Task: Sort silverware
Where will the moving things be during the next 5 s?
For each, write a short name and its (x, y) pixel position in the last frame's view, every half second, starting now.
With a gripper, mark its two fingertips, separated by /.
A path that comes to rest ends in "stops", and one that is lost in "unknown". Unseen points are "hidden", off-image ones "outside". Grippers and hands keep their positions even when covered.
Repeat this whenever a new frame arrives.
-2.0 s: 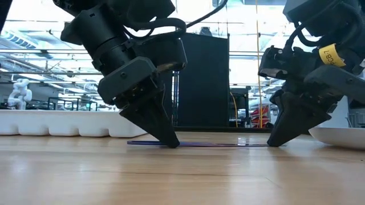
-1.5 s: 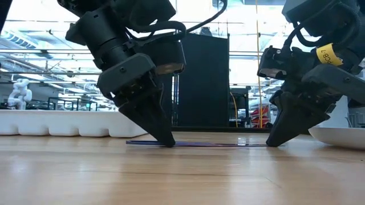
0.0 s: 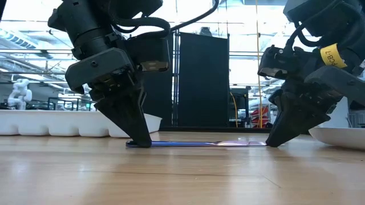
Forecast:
iridescent table knife: (205, 144) (202, 143) (202, 143) (202, 143) (201, 141) (198, 140) (192, 136) (185, 131) (183, 132) (164, 124) (121, 99)
robot's left gripper: (127, 166)/(125, 168) (129, 155)/(127, 157) (130, 154)/(129, 156) (131, 154)/(129, 156) (131, 153)/(129, 155) (136, 151)/(134, 153) (159, 144)/(158, 145) (175, 138)/(175, 138) (175, 137)/(174, 137) (171, 138)/(171, 138) (127, 71)/(128, 71)
robot's right gripper: (270, 149)/(270, 149) (255, 100)/(255, 100) (245, 103)/(244, 104) (243, 130)/(241, 132) (246, 148)/(245, 147) (247, 145)/(247, 145) (233, 133)/(233, 133) (227, 125)/(227, 125) (223, 121)/(223, 121) (218, 84)/(217, 86) (233, 87)/(231, 89)

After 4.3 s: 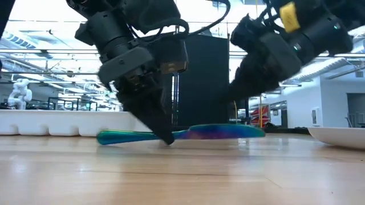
iridescent table knife: (181, 134) (139, 109) (96, 83) (68, 76) (62, 98) (58, 107) hidden hidden hidden hidden hidden
robot's left gripper: (172, 139)/(172, 139) (149, 96)/(149, 96) (90, 64)/(90, 64) (66, 83)/(67, 83) (63, 104)/(65, 103) (61, 117)/(63, 116) (68, 117)/(70, 117) (68, 118)/(70, 118) (69, 117)/(73, 117) (68, 117)/(76, 116) (106, 98)/(110, 95)
robot's right gripper: (214, 104)/(214, 105) (233, 87)/(232, 89) (227, 87)/(226, 87) (215, 87)/(214, 86) stops

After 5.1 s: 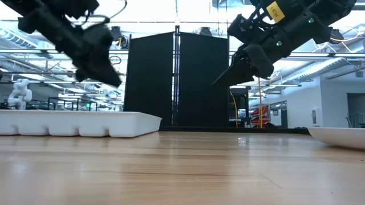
robot's left gripper: (118, 87)/(120, 83) (130, 34)/(127, 29) (106, 30)/(102, 25) (96, 35)/(92, 30) (93, 40)/(89, 35) (94, 40)/(90, 35) (92, 38)/(88, 33) (94, 48)/(89, 42) (97, 56)/(93, 51) (97, 59)/(94, 54) (97, 59)/(94, 54)
robot's right gripper: (212, 87)/(213, 86) (194, 38)/(194, 43) (214, 20)/(213, 24) (238, 39)/(236, 43) (257, 55)/(255, 59) (270, 63)/(270, 66) (274, 78)/(274, 80) (277, 80)/(276, 82) stops

